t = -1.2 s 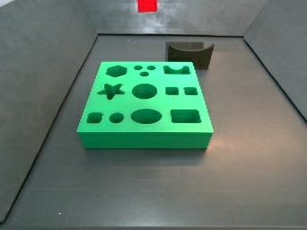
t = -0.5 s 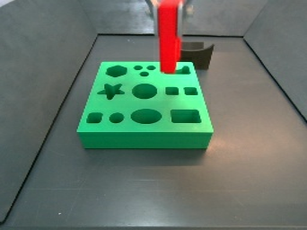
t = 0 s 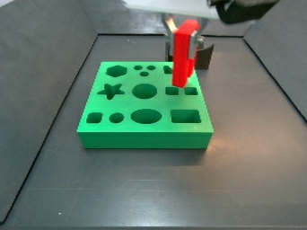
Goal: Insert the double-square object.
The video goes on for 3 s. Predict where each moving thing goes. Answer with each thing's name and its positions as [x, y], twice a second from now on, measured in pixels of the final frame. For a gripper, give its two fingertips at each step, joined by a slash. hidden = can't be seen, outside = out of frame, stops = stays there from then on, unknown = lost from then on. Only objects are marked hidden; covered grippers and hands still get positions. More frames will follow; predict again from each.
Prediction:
red double-square peg: [185, 53] [192, 63] [193, 66] [194, 67] [190, 66] [186, 69] [189, 74]
gripper: [193, 56]/[173, 52] [196, 65]/[180, 58] [191, 70]/[180, 61] [187, 71]/[182, 61] [181, 71]/[180, 61] [176, 71]/[174, 61] [179, 86]/[177, 75]

